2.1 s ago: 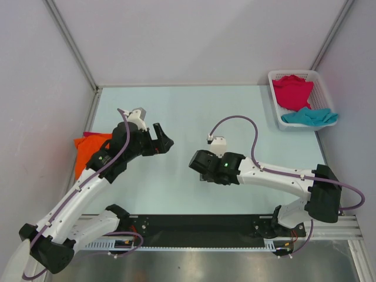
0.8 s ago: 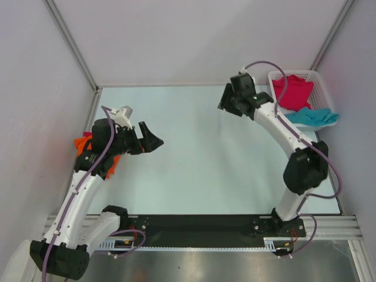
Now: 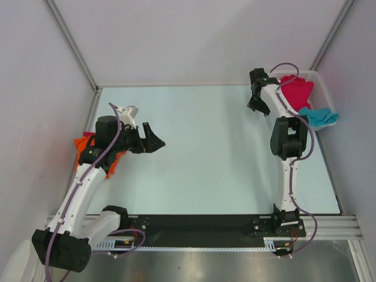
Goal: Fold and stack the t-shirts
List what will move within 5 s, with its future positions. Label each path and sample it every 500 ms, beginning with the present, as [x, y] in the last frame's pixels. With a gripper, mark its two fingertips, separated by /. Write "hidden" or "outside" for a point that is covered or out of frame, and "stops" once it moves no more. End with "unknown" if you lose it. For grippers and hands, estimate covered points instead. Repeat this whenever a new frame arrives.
white plastic basket: [301, 100] [301, 100] [301, 100] [301, 100] [296, 100] [281, 100] [211, 108] [183, 112] [178, 114] [185, 109] [190, 107]
red t-shirt: [293, 92] [293, 92] [293, 92] [293, 92] [289, 93] [280, 95] [208, 101] [179, 105] [174, 107] [180, 104] [185, 103]
teal t-shirt: [310, 117] [310, 117] [310, 117] [310, 117] [303, 118] [285, 121] [228, 125] [204, 128] [197, 131] [202, 127] [205, 125]
robot's left gripper: [149, 143]/[164, 143] [158, 142]/[170, 140] [166, 140]/[175, 139] [167, 138]/[175, 137] [167, 138]/[175, 137] [167, 137]/[174, 136] [165, 138]/[173, 138] [163, 140]/[171, 139] stops
robot's right gripper: [256, 111]/[266, 115] [263, 105]/[273, 110] [267, 96]/[280, 98] [269, 107]/[282, 107] [272, 116]/[284, 117] [264, 123]/[265, 123] [194, 130]/[195, 129] [176, 154]/[178, 153] [162, 153]/[171, 150] [171, 132]/[181, 131] [177, 105]/[188, 107]

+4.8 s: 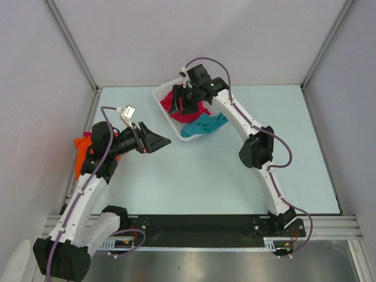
white plastic basket: [190, 107] [190, 107] [190, 107] [190, 107] [180, 108] [152, 111] [118, 120] [100, 125] stops
red t-shirt: [185, 103] [185, 103] [185, 103] [185, 103] [175, 105] [146, 111] [112, 122] [95, 129] stops
teal t-shirt: [205, 125] [205, 125] [205, 125] [205, 125] [197, 122] [176, 116] [144, 117] [127, 119] hidden hidden hidden
folded orange t-shirt: [99, 155] [99, 155] [99, 155] [99, 155] [99, 155] [99, 155] [90, 167] [85, 175] stops
folded magenta t-shirt: [101, 150] [101, 150] [101, 150] [101, 150] [101, 150] [101, 150] [90, 164] [83, 172] stops
robot's left gripper: [161, 139]/[170, 140] [168, 141]/[183, 141] [180, 139]/[197, 150] [185, 127]/[200, 140] [192, 131]/[199, 139] [180, 133]/[183, 134] [141, 130]/[144, 130] [136, 132]/[139, 132] [128, 133]/[144, 132] [127, 116]/[149, 113] [135, 147]/[156, 143]
robot's right gripper: [170, 114]/[181, 115] [204, 98]/[216, 100] [220, 110]/[232, 112] [225, 111]/[238, 113] [233, 111]/[246, 113] [234, 116]/[247, 119] [233, 119]/[245, 122] [233, 120]/[245, 123] [231, 125]/[242, 127] [226, 130]/[236, 131] [224, 137]/[233, 139]

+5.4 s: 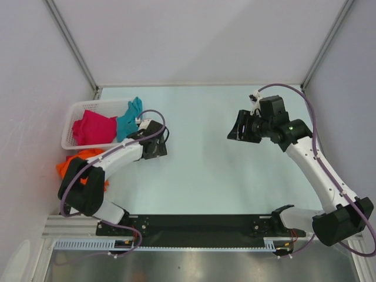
white plastic basket: [100, 125] [103, 112] [109, 96] stops
red t-shirt: [95, 129] [96, 116] [102, 97] stops
teal t-shirt: [128, 119] [130, 107] [135, 91] [135, 91] [135, 92] [135, 92] [135, 92] [136, 92] [136, 92] [135, 86] [147, 93]
robot's left gripper: [140, 157]/[159, 152] [132, 139]/[149, 133] [130, 118]/[146, 109] [125, 123]/[141, 114] [125, 106]/[143, 97] [127, 96]/[145, 92] [120, 96]/[134, 92] [130, 102]/[142, 97] [140, 100]/[140, 100] [135, 77]/[135, 77] [149, 69]/[149, 69]
robot's right gripper: [228, 137]/[238, 138] [230, 138]/[240, 139] [232, 140]/[242, 141] [231, 141]/[241, 142] [230, 143]/[240, 144] [234, 145]/[244, 146] [235, 147]/[244, 148] [235, 147]/[245, 148] [235, 149]/[245, 150] [231, 154]/[240, 155] [227, 154]/[236, 155]

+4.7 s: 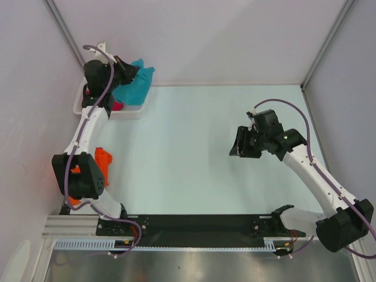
teal t-shirt: [135, 84] [152, 97] [175, 123] [195, 150] [198, 157] stops
robot's left gripper: [139, 68]/[139, 68] [149, 70]/[149, 70] [158, 78]/[158, 78] [211, 156]/[211, 156] [196, 150]/[210, 155] [154, 140]/[169, 135] [158, 159]/[171, 154] [158, 160]/[172, 155] [160, 160]/[173, 154] [160, 142]/[172, 132] [164, 134]/[169, 130]
robot's right gripper: [230, 154]/[239, 155] [228, 154]/[237, 155] [228, 154]/[237, 156] [227, 160]/[236, 161] [231, 158]/[239, 159] [218, 161]/[226, 162] [201, 159]/[207, 159] [218, 146]/[218, 146] [242, 137]/[245, 137] [221, 150]/[231, 150] [214, 150]/[223, 150]

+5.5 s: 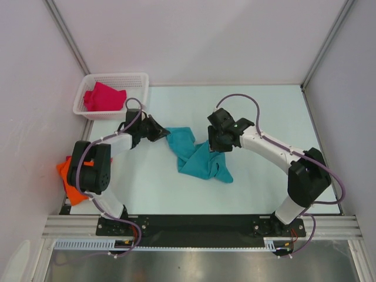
teal t-shirt: [199, 156] [181, 144] [179, 148] [179, 150] [179, 150] [179, 150] [179, 150] [192, 122] [200, 115] [208, 128] [219, 135]
robot's left gripper: [170, 132]/[170, 132] [161, 107]/[161, 107] [161, 128]/[161, 128] [160, 130]/[160, 130] [159, 130]/[159, 130] [159, 130]/[159, 130] [158, 129]/[158, 129] [156, 108]/[156, 108] [141, 90]/[141, 90] [143, 105]/[146, 102] [157, 138]/[167, 127]
robot's right gripper: [210, 151]/[219, 151] [203, 152]/[211, 151] [196, 144]/[204, 144] [194, 141]/[202, 141] [203, 149]/[211, 149] [199, 149]/[207, 149] [199, 150]/[199, 150] [226, 118]/[226, 118] [276, 87]/[276, 87] [272, 107]/[272, 107] [262, 109]/[262, 109]

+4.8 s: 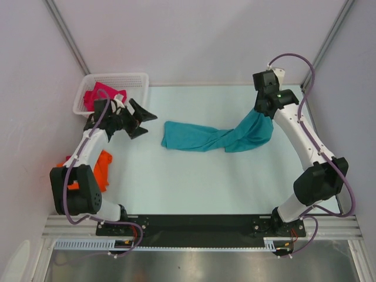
robot's left gripper: [148, 130]/[157, 117] [169, 152]/[181, 143] [159, 151]/[173, 143] [162, 151]/[175, 143] [166, 151]/[177, 144] [174, 147]/[174, 147] [172, 147]/[175, 145] [164, 146]/[174, 141] [166, 145]/[173, 142] [173, 144]/[173, 144] [156, 96]/[156, 96]
robot's right gripper: [265, 108]/[265, 108] [261, 110]/[261, 110] [260, 113]/[260, 113] [260, 113]/[260, 113] [260, 113]/[260, 113] [260, 114]/[260, 114] [260, 115]/[260, 115] [260, 115]/[260, 115] [260, 115]/[260, 115] [261, 117]/[261, 117] [277, 93]/[277, 93]

